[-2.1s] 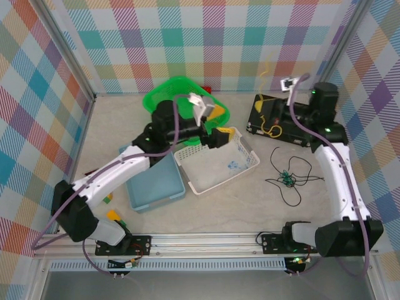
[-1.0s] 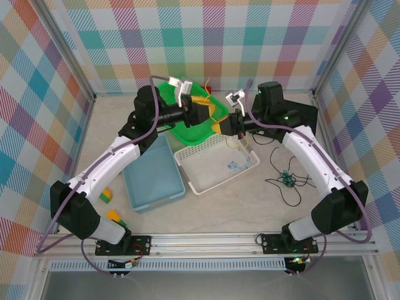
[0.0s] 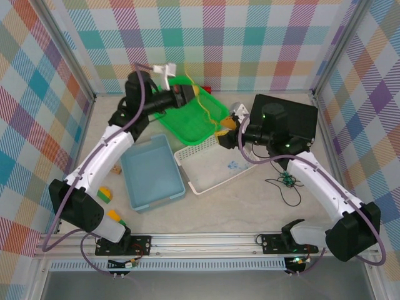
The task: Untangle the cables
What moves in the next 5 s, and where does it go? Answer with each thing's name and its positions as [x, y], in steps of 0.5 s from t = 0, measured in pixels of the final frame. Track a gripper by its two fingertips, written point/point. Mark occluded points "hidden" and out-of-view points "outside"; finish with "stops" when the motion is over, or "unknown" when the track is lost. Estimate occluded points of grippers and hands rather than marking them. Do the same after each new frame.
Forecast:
yellow cable: [206, 112] [202, 108] [200, 109] [201, 114] [201, 118] [201, 117] [197, 111] [193, 107] [191, 107] [191, 112] [191, 113]
robot's left gripper: [198, 89]/[198, 89] [187, 80]/[188, 80] [190, 90]/[190, 90] [195, 95]/[195, 95] [196, 98]/[196, 98] [183, 92]/[183, 92] [169, 97]/[169, 97] [148, 83]/[148, 82] [154, 82]/[154, 82] [157, 92]/[173, 86] [149, 103]/[166, 103]
robot's right gripper: [215, 134]/[221, 124] [237, 126]/[246, 122] [229, 125]/[235, 126] [228, 138]/[235, 128] [223, 143]/[225, 136] [229, 134]/[229, 134] [244, 126]/[244, 126] [229, 111]/[238, 113] [266, 115]/[275, 119] [282, 129]/[293, 137] [288, 150]/[298, 157]

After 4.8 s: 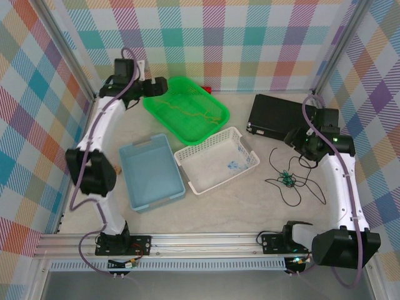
green cable: [287, 179] [287, 179] [287, 179] [286, 178] [282, 157] [281, 137] [279, 127] [274, 128] [276, 131] [286, 141] [296, 151]
black cable: [302, 179] [302, 179] [302, 179] [301, 179] [294, 159] [288, 139] [286, 129] [281, 128] [283, 132] [294, 143] [305, 155]
black cable: [286, 188] [286, 188] [286, 188] [285, 187] [284, 171] [283, 156] [280, 146] [274, 152] [268, 150] [277, 157] [285, 165]
black cable: [288, 169] [288, 169] [288, 170] [287, 171] [281, 157] [274, 146] [269, 141] [264, 145] [260, 139] [277, 149] [293, 159]
robot's left gripper: [144, 88]/[164, 85] [164, 136]/[176, 136] [191, 144]/[199, 148] [194, 143]/[203, 148] [201, 134]/[211, 140] [216, 122]/[225, 132] [231, 113]/[239, 127] [246, 124]/[253, 135] [244, 127]/[244, 127] [231, 120]/[231, 120] [213, 93]/[213, 93]
robot's right gripper: [290, 140]/[301, 148] [274, 160]/[285, 164] [265, 163]/[276, 162] [268, 164]/[268, 164] [281, 131]/[281, 131] [287, 104]/[288, 104] [284, 100]/[284, 100] [280, 102]/[280, 101] [299, 110]/[300, 110] [312, 130]/[312, 130] [336, 140]/[336, 140]

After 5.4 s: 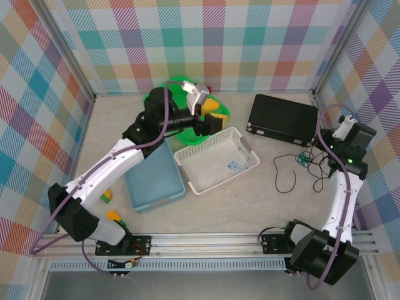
green cable: [304, 159] [315, 134] [303, 116] [294, 115] [283, 121] [280, 126] [281, 128] [281, 130] [276, 135] [258, 144] [255, 146]
black cable: [314, 164] [320, 141] [307, 119] [298, 114] [289, 118] [284, 121] [284, 122] [284, 122] [284, 124] [282, 131] [284, 132]
black cable: [292, 171] [306, 152] [290, 144] [291, 139] [278, 146] [274, 148] [274, 149] [273, 149] [265, 150] [260, 164] [262, 164]
black cable: [307, 166] [308, 146] [283, 136] [277, 135] [266, 143] [263, 147] [263, 148] [263, 148] [258, 152] [249, 166] [251, 163]
robot's left gripper: [219, 106]/[228, 118] [227, 115]/[235, 130] [227, 113]/[236, 130] [234, 106]/[242, 126] [261, 114]/[266, 138] [270, 110]/[275, 127] [274, 116]/[276, 125] [275, 122]/[276, 125] [269, 133]/[269, 134] [249, 140]/[249, 141] [246, 144]/[247, 144]
robot's right gripper: [321, 133]/[321, 133] [331, 98]/[332, 99] [329, 74]/[329, 74] [309, 76]/[309, 76] [299, 82]/[299, 82] [292, 88]/[292, 88] [290, 90]/[290, 89] [291, 89]/[291, 89] [303, 89]/[304, 89] [320, 96]/[320, 96] [342, 105]/[342, 105]

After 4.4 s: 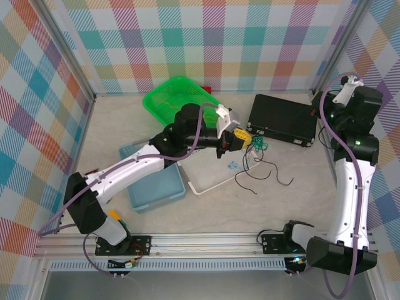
green cable: [258, 143] [256, 146] [242, 134] [207, 100] [164, 64] [130, 58] [122, 60] [126, 59] [131, 58] [137, 59] [144, 60]
black cable: [281, 131] [284, 132] [280, 125] [265, 107] [239, 91] [228, 94] [251, 137] [235, 147] [219, 156] [212, 159] [212, 159]
black cable: [259, 164] [261, 164] [252, 155] [214, 128] [170, 107] [135, 97] [126, 98] [132, 99] [138, 100] [144, 101] [151, 101]
black cable: [248, 166] [250, 163] [240, 150] [206, 121] [166, 98] [134, 99] [129, 102] [135, 103] [141, 103] [147, 104] [153, 104]
robot's left gripper: [251, 140]/[251, 140] [246, 144]/[246, 144] [238, 137]/[238, 137] [197, 96]/[197, 97] [148, 57]/[149, 57] [117, 55]/[117, 55] [109, 55]/[109, 55] [114, 55]/[114, 55] [116, 53]/[117, 53] [126, 54]/[126, 54] [131, 57]/[132, 57]
robot's right gripper: [318, 95]/[319, 95] [338, 105]/[338, 105] [349, 104]/[350, 105] [335, 99]/[336, 99] [296, 79]/[296, 79] [300, 82]/[300, 82] [294, 76]/[295, 76] [249, 92]/[250, 92] [227, 128]/[236, 130] [217, 125]/[224, 114] [176, 119]/[179, 107]

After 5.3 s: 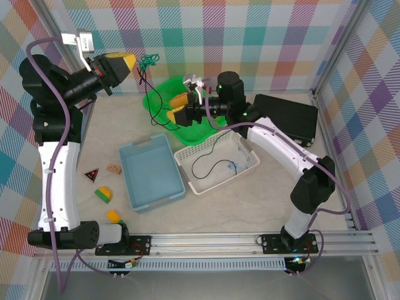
green cable: [148, 61] [148, 62] [149, 64] [142, 60] [130, 52] [121, 46] [125, 49] [129, 52] [133, 55] [137, 57] [141, 58]
black cable: [155, 102] [154, 103] [154, 103] [161, 105] [180, 110] [218, 121] [214, 126] [210, 134] [210, 152] [211, 166] [211, 166]
black cable: [156, 104] [156, 106] [155, 107] [151, 107] [142, 103] [126, 88] [130, 92] [134, 96] [137, 98] [141, 101] [146, 103]
robot's left gripper: [132, 56]/[133, 56] [133, 57]/[133, 57] [133, 60]/[133, 60] [126, 52]/[127, 52] [113, 41]/[113, 41] [107, 38]/[108, 38] [112, 41]/[112, 41] [116, 45]/[116, 45] [119, 47]/[119, 47] [124, 49]/[124, 49] [127, 46]/[127, 46]
robot's right gripper: [169, 114]/[172, 104] [149, 111]/[152, 106] [142, 116]/[148, 113] [150, 119]/[150, 119] [188, 132]/[188, 132] [222, 132]/[222, 132] [230, 134]/[230, 134] [226, 147]/[226, 147] [224, 152]/[231, 140] [211, 140]/[218, 132] [181, 120]/[186, 112]

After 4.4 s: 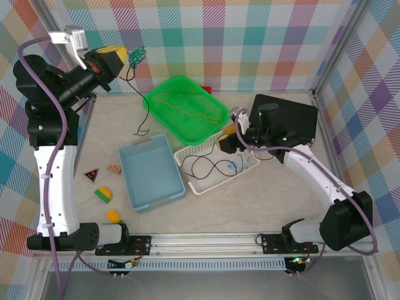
green cable: [136, 57] [140, 58] [144, 58] [147, 59] [145, 60] [139, 58] [141, 66] [147, 77] [166, 96] [184, 115] [199, 132]
black cable: [139, 100] [145, 103] [151, 106] [162, 111] [203, 132] [223, 120] [217, 138] [211, 154] [209, 157] [206, 160] [204, 163]
robot's left gripper: [122, 48]/[123, 49] [126, 46]/[127, 46] [129, 47]/[129, 47] [129, 49]/[130, 49] [128, 50]/[128, 50] [123, 49]/[123, 49] [126, 62]/[126, 62] [131, 66]/[131, 66] [168, 96]/[168, 97] [194, 118]/[195, 118] [199, 119]/[199, 119]
robot's right gripper: [216, 142]/[223, 133] [185, 124]/[190, 116] [165, 119]/[168, 111] [155, 116]/[155, 116] [206, 124]/[206, 124] [226, 128]/[226, 128] [225, 122]/[225, 122] [216, 136]/[226, 130] [213, 123]/[216, 114] [208, 133]/[211, 126] [203, 132]/[204, 130]

